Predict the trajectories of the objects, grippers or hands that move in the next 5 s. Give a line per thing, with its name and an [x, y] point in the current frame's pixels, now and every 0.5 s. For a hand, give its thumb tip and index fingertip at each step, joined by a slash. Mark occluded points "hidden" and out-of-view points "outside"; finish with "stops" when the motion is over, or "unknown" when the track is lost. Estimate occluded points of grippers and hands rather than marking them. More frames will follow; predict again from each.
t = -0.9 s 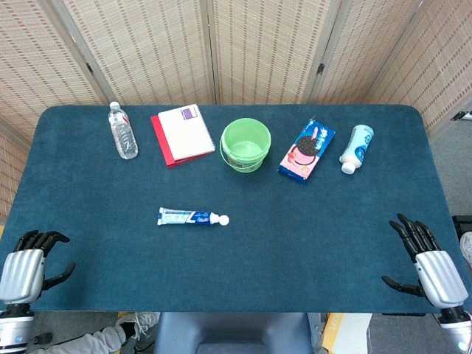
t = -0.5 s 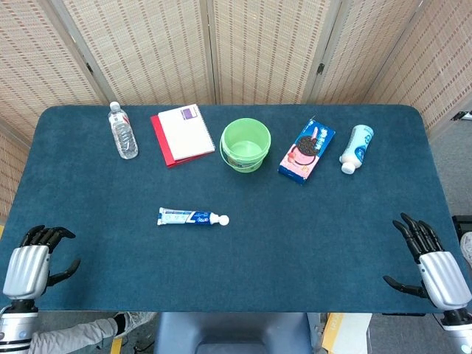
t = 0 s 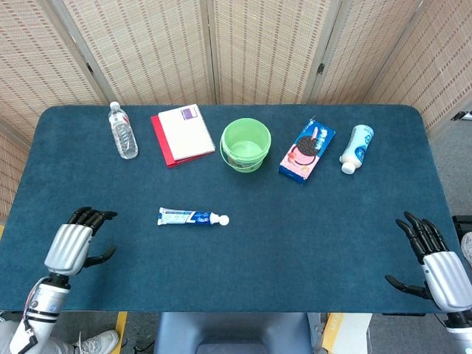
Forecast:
blue and white toothpaste tube: [192, 218] [192, 218] [192, 218] [192, 218] [192, 218] [190, 218] [191, 217] [200, 229] [208, 243] [211, 246] [211, 249]
left robot hand: [115, 248]/[117, 214] [158, 239]/[167, 205] [174, 235]/[182, 207] [185, 231]/[192, 209] [188, 228]/[194, 210] [187, 226]/[192, 210] [185, 224]/[189, 209] [193, 236]/[197, 221] [202, 250]/[206, 234] [205, 253]/[210, 237] [206, 255]/[211, 239]
right robot hand: [386, 277]/[396, 220] [386, 277]/[396, 220] [387, 275]/[398, 219] [389, 275]/[400, 218] [391, 275]/[403, 218] [389, 274]/[401, 217] [372, 269]/[377, 213] [327, 258]/[318, 203] [288, 254]/[269, 202] [269, 252]/[246, 202] [253, 251]/[230, 202]

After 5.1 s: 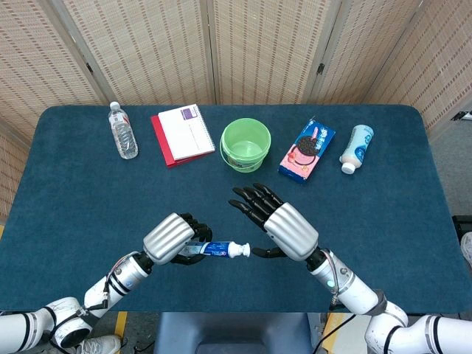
blue and white toothpaste tube: [210, 249] [204, 244] [199, 235] [203, 235] [205, 235] [206, 235] [206, 235] [205, 235] [203, 236] [191, 237] [188, 235]
left robot hand: [205, 255]/[210, 239] [202, 251]/[206, 235] [198, 243]/[201, 226] [202, 242]/[204, 226] [205, 243]/[207, 226] [207, 242]/[210, 225] [206, 242]/[210, 224] [206, 242]/[209, 225] [200, 242]/[203, 227] [187, 243]/[192, 227] [180, 237]/[189, 206]
right robot hand: [251, 250]/[229, 201] [251, 251]/[229, 201] [240, 273]/[225, 208] [229, 267]/[214, 206] [217, 267]/[201, 206] [209, 270]/[195, 208] [209, 271]/[195, 208] [211, 273]/[197, 210] [225, 267]/[210, 203] [249, 258]/[237, 194] [265, 251]/[257, 188]

